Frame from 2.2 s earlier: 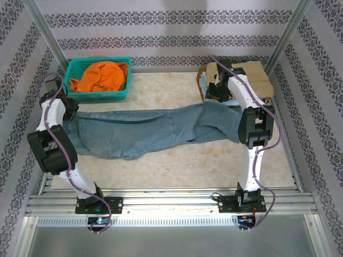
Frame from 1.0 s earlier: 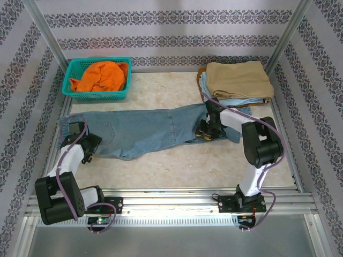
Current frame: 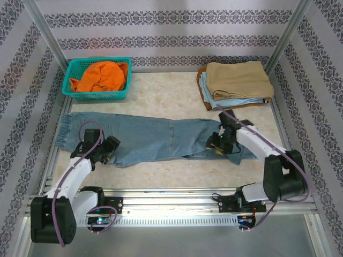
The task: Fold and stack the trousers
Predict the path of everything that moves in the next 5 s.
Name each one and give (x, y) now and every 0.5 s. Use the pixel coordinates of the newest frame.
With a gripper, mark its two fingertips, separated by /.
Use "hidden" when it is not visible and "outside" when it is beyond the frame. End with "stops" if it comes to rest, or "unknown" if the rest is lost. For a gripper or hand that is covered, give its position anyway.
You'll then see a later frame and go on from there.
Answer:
blue denim jeans: (149, 139) (148, 136) (148, 133) stops
robot's left gripper: (110, 153)/(117, 143) (105, 144)/(111, 133) (105, 137)/(110, 127) (106, 141)/(111, 130) (106, 141)/(111, 131) (105, 141)/(110, 131) (105, 142)/(111, 131) (107, 142)/(113, 131) (115, 135)/(123, 126) (121, 138)/(129, 129) (116, 153)/(123, 144)
robot's right gripper: (209, 148)/(216, 151) (237, 146)/(246, 156) (233, 152)/(237, 156) (235, 150)/(235, 150) (240, 139)/(240, 139) (249, 131)/(249, 132) (252, 137)/(252, 137) (252, 137)/(259, 144) (218, 130)/(219, 131) (207, 138)/(207, 138) (221, 137)/(224, 139)

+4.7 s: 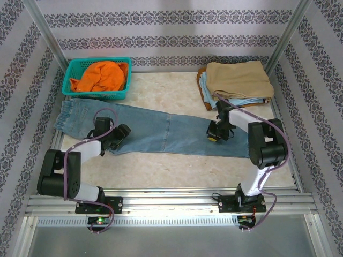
blue denim jeans: (147, 131) (146, 133) (146, 133) (146, 133) (146, 133) (146, 133) (146, 133) (138, 132) (130, 131) (126, 130) (124, 130)
robot's left gripper: (120, 139)/(128, 131) (113, 157)/(121, 148) (124, 140)/(132, 132) (129, 140)/(137, 132) (130, 140)/(139, 131) (131, 138)/(140, 129) (131, 136)/(140, 128) (124, 134)/(134, 125) (121, 137)/(131, 129) (122, 146)/(132, 137) (122, 144)/(133, 136)
robot's right gripper: (211, 139)/(211, 139) (221, 133)/(224, 135) (232, 130)/(235, 132) (231, 132)/(237, 136) (244, 127)/(256, 135) (244, 139)/(252, 144) (248, 138)/(248, 138) (226, 126)/(226, 127) (175, 118)/(175, 118) (154, 114)/(154, 114) (144, 117)/(144, 117)

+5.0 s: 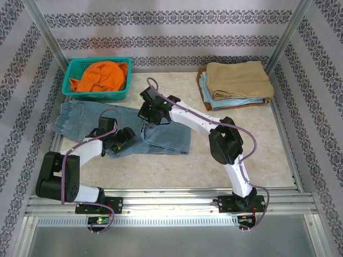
robot's left gripper: (122, 144)/(133, 136) (108, 142)/(119, 129) (119, 133)/(130, 125) (134, 136)/(138, 133) (134, 128)/(135, 128) (127, 132)/(129, 131) (113, 134)/(129, 127) (114, 127)/(129, 120) (116, 143)/(131, 136) (115, 142)/(130, 134) (113, 141)/(128, 133)
robot's right gripper: (144, 117)/(144, 117) (134, 109)/(141, 113) (174, 117)/(182, 122) (187, 133)/(194, 137) (188, 131)/(196, 135) (188, 131)/(196, 136) (184, 129)/(192, 133) (185, 127)/(194, 130) (185, 129)/(196, 134) (179, 138)/(186, 142) (181, 139)/(181, 139)

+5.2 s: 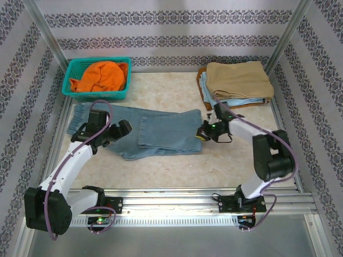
blue denim jeans: (136, 131) (169, 133) (174, 138) (172, 143) (167, 146) (158, 148) (152, 150) (147, 152) (145, 152) stops
robot's left gripper: (113, 137)/(128, 128) (112, 126)/(127, 117) (128, 122)/(140, 115) (122, 153)/(135, 144) (107, 152)/(122, 141) (112, 154)/(125, 145) (96, 149)/(110, 135) (91, 153)/(102, 137) (85, 150)/(95, 132) (104, 154)/(116, 144) (116, 144)/(116, 144)
robot's right gripper: (196, 136)/(196, 136) (235, 138)/(235, 138) (233, 138)/(233, 138) (232, 130)/(232, 130) (213, 121)/(214, 122) (158, 134)/(158, 134) (135, 137)/(135, 137) (122, 153)/(122, 153) (110, 163)/(118, 162) (157, 132)/(166, 134) (180, 136)/(188, 140)

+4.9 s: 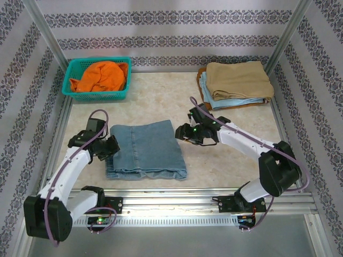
blue denim jeans: (145, 151) (137, 148) (136, 154) (136, 154) (148, 145) (170, 137) (174, 136) (173, 136) (171, 136) (162, 137) (157, 138)
tan-topped stack of folded trousers: (235, 85) (235, 85) (235, 85) (235, 85) (235, 85) (235, 85) (235, 85) (235, 85) (235, 85) (234, 87) (226, 95)
robot's left gripper: (117, 149)/(117, 149) (111, 143)/(111, 143) (100, 164)/(102, 162) (98, 171)/(103, 165) (114, 156)/(120, 151) (132, 141)/(145, 135) (133, 127)/(149, 124) (144, 136)/(157, 133) (139, 139)/(151, 135) (124, 144)/(136, 139) (119, 148)/(131, 142)
robot's right gripper: (176, 137)/(184, 140) (182, 135)/(190, 138) (164, 143)/(175, 145) (156, 148)/(163, 148) (174, 143)/(175, 143) (203, 137)/(210, 140) (191, 133)/(198, 135) (206, 106)/(208, 106) (205, 107)/(211, 106) (208, 109)/(208, 109) (198, 119)/(198, 119)

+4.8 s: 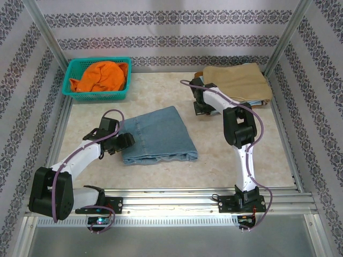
blue denim jeans: (157, 138) (157, 138) (157, 138) (157, 135) (154, 132) (153, 141) (155, 140) (157, 137) (159, 134) (180, 115) (205, 92)
tan-topped stack of folded trousers: (233, 88) (215, 104) stops
robot's left gripper: (120, 147)/(132, 142) (115, 149)/(129, 142) (123, 153)/(135, 146) (128, 149)/(136, 144) (126, 144)/(127, 144) (126, 150)/(127, 149) (117, 161)/(129, 153) (124, 154)/(131, 150) (131, 142)/(132, 141) (134, 121)/(135, 120) (174, 87)/(175, 87)
robot's right gripper: (206, 112)/(206, 112) (186, 130)/(193, 129) (184, 132)/(195, 133) (180, 146)/(187, 146) (179, 136)/(180, 137) (180, 137)/(181, 137) (183, 144)/(184, 144) (183, 144)/(184, 144) (185, 141)/(186, 141) (189, 118)/(191, 118) (234, 90)/(235, 91)

